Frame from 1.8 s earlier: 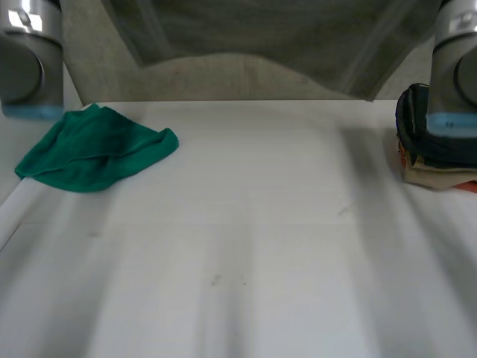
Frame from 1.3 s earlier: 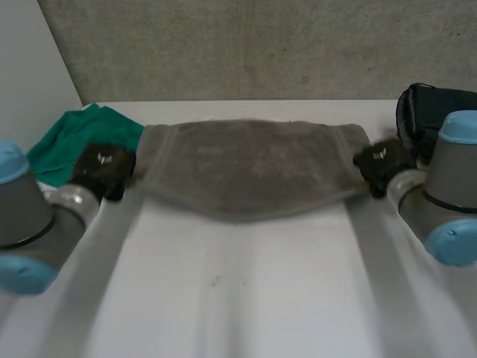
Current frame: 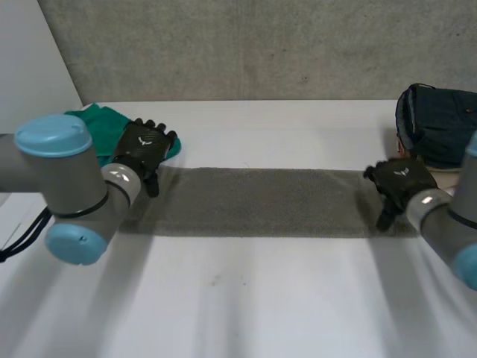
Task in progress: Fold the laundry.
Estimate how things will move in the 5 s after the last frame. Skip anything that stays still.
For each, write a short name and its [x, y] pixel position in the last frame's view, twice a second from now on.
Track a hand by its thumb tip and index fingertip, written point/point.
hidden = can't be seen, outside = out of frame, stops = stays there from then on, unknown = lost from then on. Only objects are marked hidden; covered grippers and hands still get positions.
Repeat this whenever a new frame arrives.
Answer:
gray towel: [268, 202] [287, 206] [279, 208] [271, 211] [262, 213] [277, 224] [262, 228] [261, 229] [260, 229] [268, 196] [390, 112]
left robot hand: [154, 195]/[174, 134] [157, 199]/[180, 135] [178, 205]/[200, 141] [199, 210]/[221, 148] [219, 216]/[241, 154] [175, 205]/[197, 135] [193, 176]/[210, 98] [227, 184]/[259, 107] [261, 192]/[308, 116] [271, 191]/[323, 113] [266, 169]/[315, 85]
right robot hand: [382, 228]/[365, 175] [450, 228]/[439, 210] [412, 234]/[400, 213] [373, 240]/[360, 216] [335, 245]/[321, 219] [321, 184]/[310, 166] [281, 222]/[245, 145] [283, 245]/[250, 176] [284, 267]/[255, 207] [287, 223]/[269, 189] [399, 129]/[382, 101]

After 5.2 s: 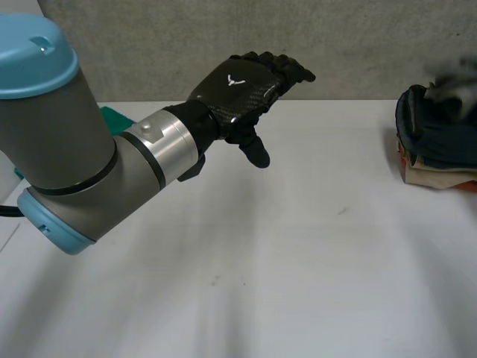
gray towel: [459, 87] [459, 98] [460, 110] stops
green towel: [95, 150] [95, 150] [95, 150] [95, 150] [95, 150] [95, 150] [123, 153] [192, 162] [224, 201] stops
left robot hand: [265, 166]/[313, 79] [280, 144]/[323, 43] [294, 122]/[333, 7] [161, 151]/[184, 78] [98, 171]/[111, 127] [107, 178]/[115, 144] [144, 167]/[151, 141] [224, 131]/[235, 110] [246, 186]/[274, 113] [136, 242]/[156, 186] [139, 240]/[150, 196]
right robot hand: [462, 108]/[440, 82] outside outside [352, 245]/[319, 176] [352, 248]/[320, 179] [352, 253]/[321, 184] [358, 253]/[328, 184] [370, 245]/[345, 177] [377, 236]/[354, 166] [322, 260]/[289, 188] [317, 263]/[286, 194]

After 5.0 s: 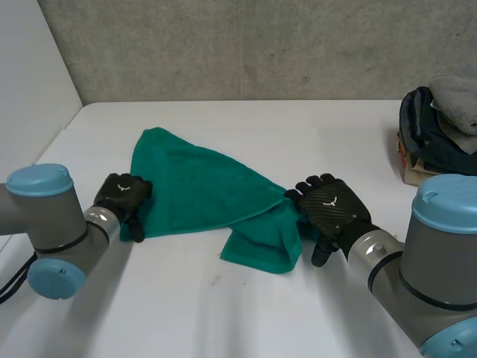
green towel: [224, 201] [228, 200] [231, 172] [232, 105] [238, 127] [245, 192] [237, 192] [244, 198] [266, 152] [254, 95] [266, 192]
left robot hand: [139, 240]/[150, 196] [131, 206]/[140, 181] [113, 147]/[120, 133] [81, 49]/[88, 38] [87, 71]/[92, 57] [110, 150]/[114, 133] [101, 145]/[106, 127] [87, 149]/[92, 133] [83, 108]/[89, 96] [87, 53]/[93, 44] [123, 168]/[127, 153]
right robot hand: [317, 263]/[286, 194] [321, 249]/[296, 179] [333, 197]/[313, 137] [357, 90]/[342, 52] [357, 110]/[341, 65] [341, 206]/[318, 142] [325, 237]/[298, 196] [360, 196]/[340, 175] [420, 121]/[400, 103] [403, 69]/[394, 50] [372, 222]/[349, 175]

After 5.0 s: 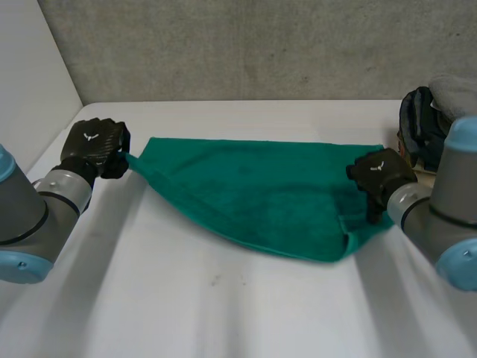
green towel: [266, 192] [263, 187] [260, 181] [257, 175] [260, 211] [258, 193] [257, 191] [257, 192] [298, 204] [279, 207] [255, 206]
left robot hand: [123, 168]/[127, 153] [110, 161]/[114, 146] [96, 155]/[100, 139] [83, 148]/[86, 133] [101, 209]/[109, 193] [122, 173]/[127, 157] [130, 174]/[139, 123] [126, 204]/[142, 140] [118, 198]/[132, 131] [110, 200]/[123, 130] [158, 199]/[178, 129]
right robot hand: [372, 222]/[349, 175] [393, 212]/[370, 173] [414, 202]/[391, 172] [434, 192]/[412, 170] [431, 213]/[411, 194] [397, 173]/[386, 157] [385, 179]/[369, 130] [397, 227]/[384, 201] [424, 199]/[406, 178] [296, 219]/[276, 169] [276, 239]/[259, 191]

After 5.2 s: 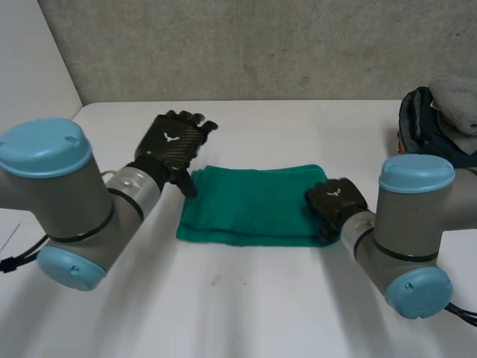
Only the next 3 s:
green towel: [255, 206] [256, 207] [244, 212] [244, 213] [283, 154] [330, 79] [378, 4]
left robot hand: [192, 195]/[216, 126] [177, 185]/[198, 111] [183, 174]/[198, 100] [205, 192]/[221, 124] [218, 186]/[242, 114] [228, 173]/[261, 96] [238, 160]/[281, 78]
right robot hand: [324, 238]/[310, 205] [282, 195]/[257, 153] [273, 193]/[252, 121] [289, 208]/[263, 148] [330, 155]/[306, 109] [376, 85]/[357, 55] [423, 15]/[408, 0]

